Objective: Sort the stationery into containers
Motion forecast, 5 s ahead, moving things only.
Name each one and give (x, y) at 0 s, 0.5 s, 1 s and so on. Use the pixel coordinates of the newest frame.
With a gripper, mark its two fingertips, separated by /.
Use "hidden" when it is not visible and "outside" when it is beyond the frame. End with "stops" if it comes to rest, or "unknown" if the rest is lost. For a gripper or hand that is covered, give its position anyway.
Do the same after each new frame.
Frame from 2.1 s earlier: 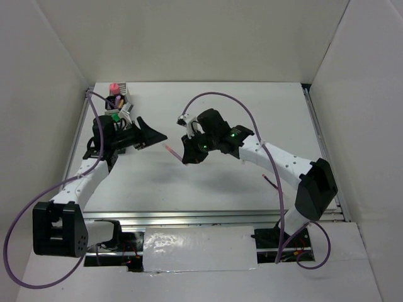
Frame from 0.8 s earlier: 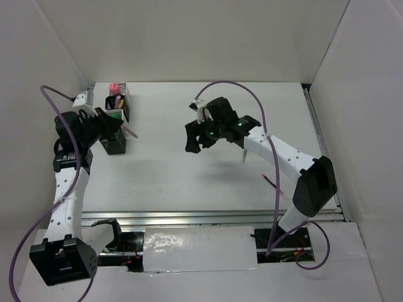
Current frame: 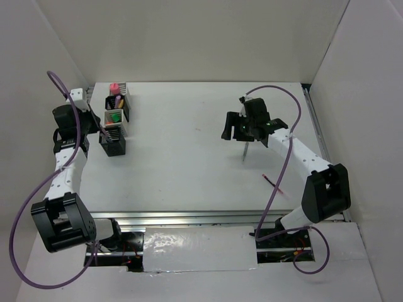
orange translucent pen: (104, 131) (107, 133) (110, 135) (111, 136) (111, 136) hidden (111, 136) stops
grey-green translucent pen: (245, 152) (245, 152) (245, 152) (245, 152) (245, 152) (236, 153) (209, 155) (205, 160) (200, 164) (194, 169) (193, 170)
robot's left gripper: (97, 118)/(97, 118) (101, 123)/(106, 122) (102, 115)/(110, 115) (115, 113)/(124, 116) (129, 121)/(137, 126) (133, 124)/(140, 130) (170, 158)/(170, 170) (190, 172)/(186, 180) (198, 173)/(192, 181) (201, 177)/(195, 183) (199, 180)/(197, 182)
robot's right gripper: (222, 136)/(237, 137) (230, 135)/(242, 137) (241, 146)/(250, 150) (245, 147)/(252, 150) (246, 146)/(249, 147) (245, 148)/(245, 149) (208, 148)/(209, 148) (205, 155)/(205, 155) (201, 159)/(201, 160) (193, 164)/(194, 164) (191, 166)/(191, 166)

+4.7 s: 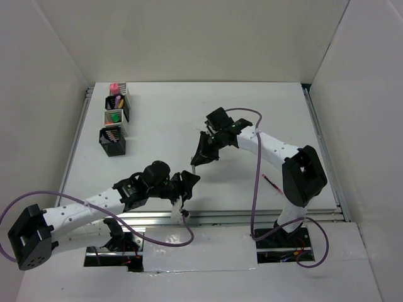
grey-green translucent pen: (193, 169) (192, 171) (193, 171) hidden hidden (108, 127) (109, 131) (110, 132) (110, 133) (110, 133) hidden
red pen: (275, 186) (275, 186) (275, 186) (275, 186) (275, 186) (275, 186) (275, 186) (275, 186) (275, 186) (274, 187) (260, 176)
robot's left gripper: (200, 178)/(196, 184) (199, 181)/(198, 183) (201, 183)/(201, 186) (145, 119)/(148, 120) (98, 104)/(101, 104) (101, 110)/(104, 110) (100, 113)/(103, 114) (100, 113)/(109, 114) (106, 107)/(116, 109) (121, 107)/(130, 112) (131, 114)/(140, 122)
robot's right gripper: (193, 164)/(193, 164) (190, 166)/(191, 166) (202, 137)/(213, 140) (255, 145)/(266, 144) (268, 156)/(278, 155) (269, 161)/(279, 160) (271, 167)/(280, 166) (272, 173)/(281, 171) (270, 174)/(276, 172) (267, 183)/(272, 181) (261, 177)/(261, 177)

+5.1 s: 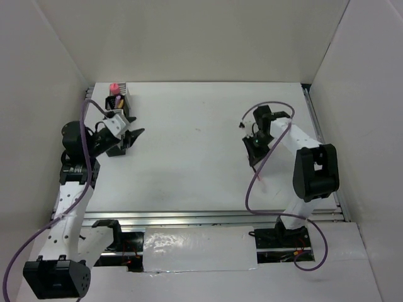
red pen: (256, 172) (226, 169) (217, 180) (214, 181) (211, 181) (209, 184) (207, 187) (205, 186) (198, 189) (151, 120) (101, 123)
robot's left gripper: (137, 118)/(145, 128) (190, 173)/(188, 184) (208, 189)/(203, 197) (216, 197)/(209, 204) (219, 202)/(211, 208) (219, 202)/(214, 206) (217, 203)/(215, 205) (215, 203)/(214, 204) (210, 201)/(209, 203) (156, 99)/(158, 101) (89, 102)/(91, 102)
robot's right gripper: (251, 165)/(252, 165) (222, 162)/(223, 162) (213, 175)/(213, 175) (212, 174)/(213, 174) (210, 174)/(211, 175) (206, 179)/(207, 179) (204, 182)/(205, 182) (195, 176)/(209, 179) (237, 133)/(249, 141) (244, 141)/(256, 146) (240, 144)/(254, 148)

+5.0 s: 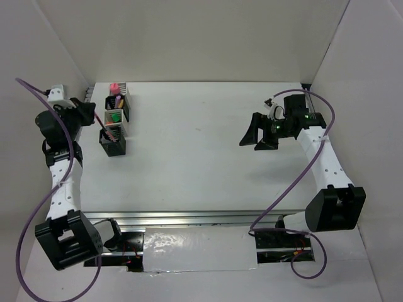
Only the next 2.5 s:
red pen: (101, 123) (100, 124) (103, 125) (104, 129) (107, 132) (109, 133)
robot's left gripper: (92, 103)/(94, 103) (90, 103)/(91, 103) (97, 107)/(99, 107) (100, 113)/(101, 113) (101, 118)/(107, 118) (97, 98)/(116, 99)

